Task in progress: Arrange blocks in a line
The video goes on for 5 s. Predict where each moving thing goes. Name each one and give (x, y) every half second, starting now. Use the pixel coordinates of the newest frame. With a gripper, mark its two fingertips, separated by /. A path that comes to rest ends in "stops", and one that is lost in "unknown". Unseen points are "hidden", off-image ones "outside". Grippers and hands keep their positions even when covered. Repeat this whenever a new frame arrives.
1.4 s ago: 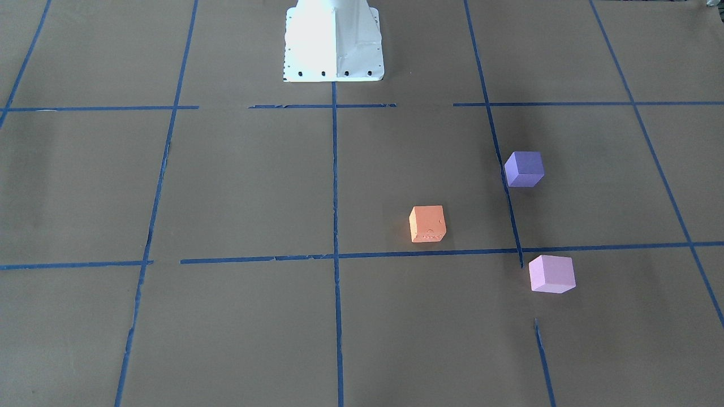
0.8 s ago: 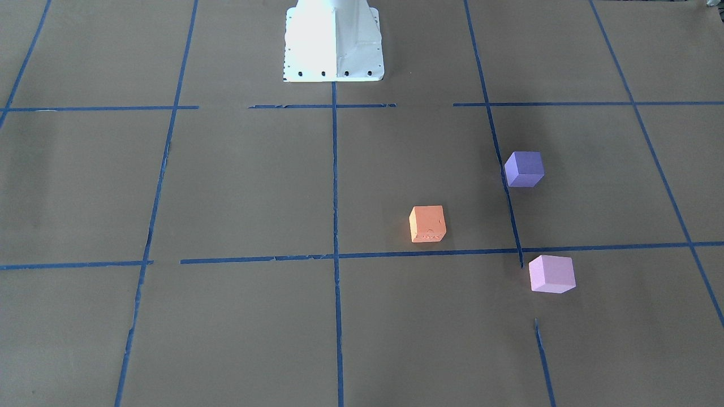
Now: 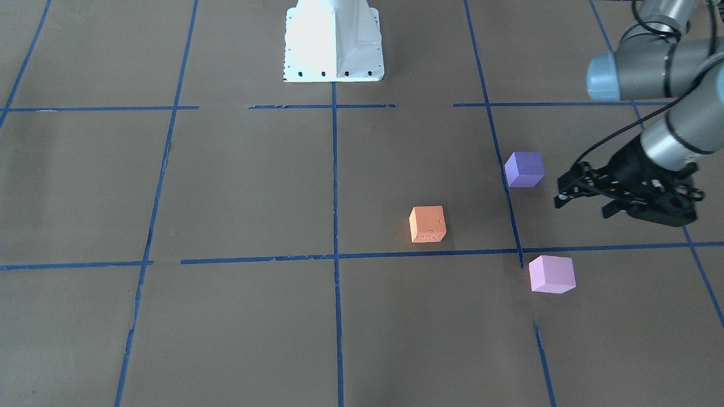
orange block: (428, 224) (428, 224) (428, 224) (428, 224) (428, 224) (489, 218) (535, 215) (539, 221) stops
robot's left gripper: (601, 215)/(557, 205) (480, 217)/(438, 214) (447, 224)/(407, 226) (442, 224)/(404, 228) (436, 227)/(408, 230) (474, 216)/(450, 217) (551, 218)/(528, 219) (549, 225)/(526, 228) (559, 221)/(521, 225) (636, 218)/(592, 220) outside

